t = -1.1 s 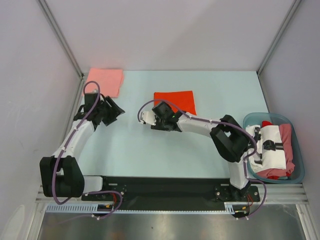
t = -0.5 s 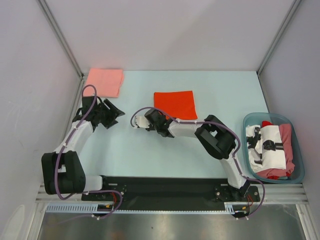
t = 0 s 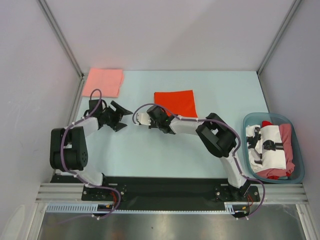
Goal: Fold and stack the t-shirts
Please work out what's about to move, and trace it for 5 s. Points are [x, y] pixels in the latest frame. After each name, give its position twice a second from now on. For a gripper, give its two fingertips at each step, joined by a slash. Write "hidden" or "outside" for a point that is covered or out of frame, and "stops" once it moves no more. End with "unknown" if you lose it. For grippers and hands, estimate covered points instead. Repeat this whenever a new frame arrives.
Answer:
folded orange t-shirt: [175, 104] [176, 104] [176, 104] [175, 103] [171, 103] [163, 102] [138, 88] [125, 78] [116, 78] [114, 78] [110, 79]
robot's left gripper: [126, 124]/[132, 113] [147, 115]/[151, 103] [157, 108]/[161, 96] [159, 105]/[163, 94] [161, 98]/[161, 98] [149, 92]/[149, 92] [128, 64]/[128, 64] [120, 60]/[120, 60] [114, 59]/[114, 59] [110, 60]/[110, 60] [103, 61]/[103, 61]
robot's right gripper: [161, 118]/[161, 118] [163, 112]/[163, 112] [164, 111]/[164, 111] [165, 106]/[165, 106] [163, 110]/[167, 102] [180, 107]/[192, 98] [183, 122]/[194, 112] [179, 124]/[190, 115] [177, 123]/[188, 114] [174, 120]/[185, 112] [169, 121]/[180, 112]

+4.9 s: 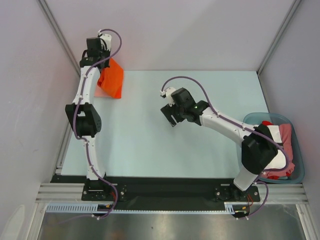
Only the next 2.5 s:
folded orange t-shirt: [110, 79] [108, 79] [107, 79] [106, 79] [99, 83] [99, 83]
robot's left gripper: [105, 62]/[105, 62] [101, 62]/[101, 62] [98, 62]/[98, 62] [93, 62]/[94, 63] [87, 67]/[97, 66] [143, 84]/[156, 87]
robot's right gripper: [170, 121]/[181, 112] [168, 121]/[178, 112] [166, 120]/[176, 111] [164, 121]/[174, 112] [166, 119]/[178, 113] [183, 124]/[198, 124]

